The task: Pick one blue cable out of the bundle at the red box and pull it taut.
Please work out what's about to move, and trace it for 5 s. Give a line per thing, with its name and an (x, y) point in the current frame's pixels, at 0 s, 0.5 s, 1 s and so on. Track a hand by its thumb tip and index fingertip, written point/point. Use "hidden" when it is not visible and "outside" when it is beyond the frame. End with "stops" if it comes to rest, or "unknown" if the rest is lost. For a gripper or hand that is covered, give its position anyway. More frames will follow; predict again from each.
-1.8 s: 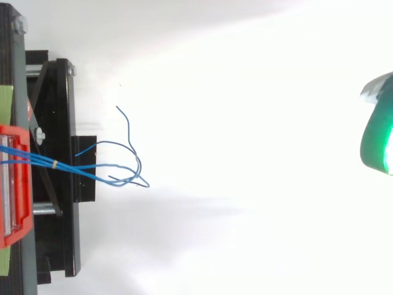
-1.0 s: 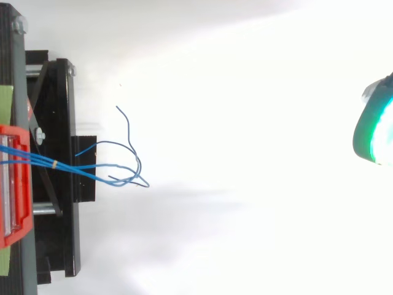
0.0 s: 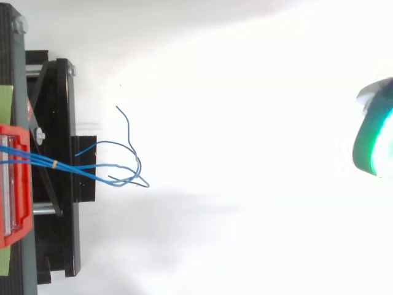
robot hand: (392, 237)/(378, 176) (392, 242)/(331, 176) (392, 248)/(284, 176) (347, 224)/(241, 159) (289, 192)/(200, 136) (255, 167)/(178, 112) (226, 156)/(160, 100) (179, 159)/(129, 107) (133, 162)/(98, 115) (114, 194)/(77, 133) (100, 209)/(64, 151)

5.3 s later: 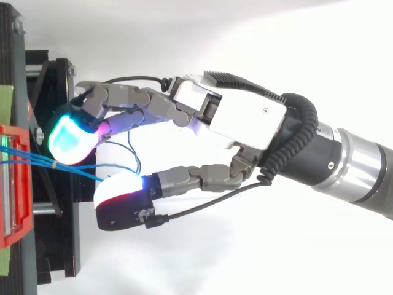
blue cable: (85, 167) (88, 183) stops
blue cable: (91, 175) (96, 189) (94, 188) (92, 187) (90, 186) (91, 188) (91, 185) (90, 184) (90, 186) stops
blue cable: (90, 171) (95, 186) (93, 184) (91, 183) (89, 181) (92, 183) (91, 181) (89, 181) (90, 183) stops
robot hand: (95, 203)/(63, 162) (93, 219)/(78, 181) (85, 221)/(70, 181) (77, 223)/(62, 182) (69, 225)/(54, 182) (66, 224)/(53, 181) (65, 222)/(54, 181) (60, 222)/(52, 184) (50, 227)/(44, 190) (47, 224)/(41, 191) (50, 220)/(46, 189)

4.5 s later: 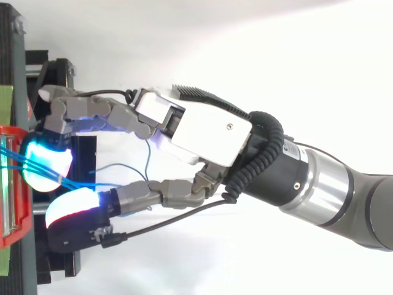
blue cable: (86, 184) (86, 182) (86, 180) (86, 178) (86, 178) (87, 178) (88, 181) (94, 185) (98, 187) (101, 188) (104, 189)
blue cable: (93, 190) (93, 187) (92, 185) (91, 182) (91, 182) (91, 182) (91, 184) (96, 186) (100, 187) (104, 188) (108, 189)
blue cable: (94, 186) (93, 184) (92, 181) (91, 179) (91, 179) (91, 179) (93, 182) (98, 186) (103, 187) (106, 189) (110, 191)
robot hand: (47, 224)/(41, 191) (50, 220)/(46, 189) (54, 216)/(51, 187) (57, 211)/(56, 185) (56, 208)/(56, 186) (55, 205)/(56, 187) (54, 206)/(55, 191) (65, 210)/(65, 197) (75, 214)/(75, 200) (78, 217)/(78, 201) (79, 218)/(78, 200)

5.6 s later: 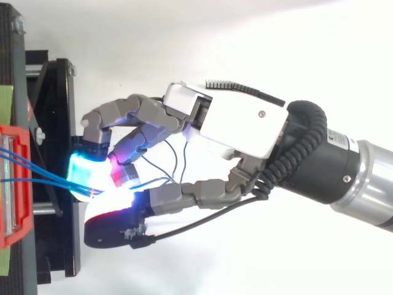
blue cable: (106, 191) (102, 195) (100, 196) (100, 196) (100, 197) (101, 198) (100, 202) (100, 206) (99, 210) (101, 208) (101, 206)
blue cable: (109, 189) (102, 193) (101, 194) (97, 195) (98, 196) (98, 197) (98, 201) (97, 205) (97, 208) (98, 206) (98, 205)
blue cable: (111, 192) (101, 193) (97, 194) (96, 195) (96, 196) (95, 198) (95, 201) (94, 205) stops
robot hand: (85, 218)/(84, 201) (92, 228)/(85, 203) (94, 228)/(87, 204) (95, 232)/(87, 204) (91, 228)/(88, 206) (88, 223)/(88, 207) (93, 232)/(90, 211) (98, 241)/(91, 216) (103, 250)/(93, 220) (97, 236)/(95, 219) (94, 227)/(96, 218)

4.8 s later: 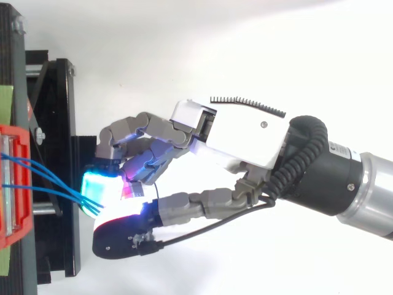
blue cable: (96, 207) (96, 208) (97, 209) (97, 209) (97, 208) (98, 209) (97, 209) (97, 210) (91, 213) (85, 195) (82, 185)
robot hand: (94, 227)/(96, 218) (95, 229)/(97, 218) (100, 237)/(99, 218) (103, 243)/(100, 219) (95, 226)/(100, 218) (96, 229)/(101, 218) (98, 235)/(101, 219) (102, 247)/(99, 220) (100, 246)/(100, 220) (97, 235)/(102, 219) (98, 233)/(102, 219)

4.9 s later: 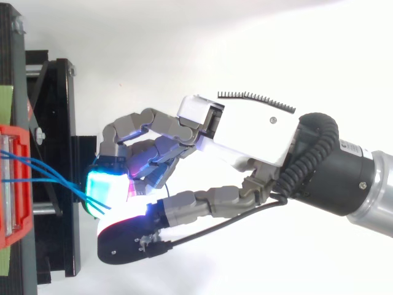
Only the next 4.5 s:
blue cable: (107, 206) (107, 206) (108, 207) (109, 207) (109, 206) (109, 203) (113, 188) (121, 174) (130, 162) (139, 149)
blue cable: (102, 209) (103, 210) (100, 212) (95, 211) (92, 209) (91, 206) (92, 188) (95, 173) (102, 167) (112, 163)
blue cable: (83, 186) (80, 183) (71, 183) (71, 181) stops
robot hand: (98, 233)/(102, 219) (101, 234)/(104, 219) (111, 241)/(107, 219) (103, 240)/(107, 219) (98, 228)/(107, 219) (97, 221)/(109, 217) (108, 206)/(120, 204) (129, 194)/(143, 192) (150, 181)/(164, 180) (172, 167)/(183, 167)

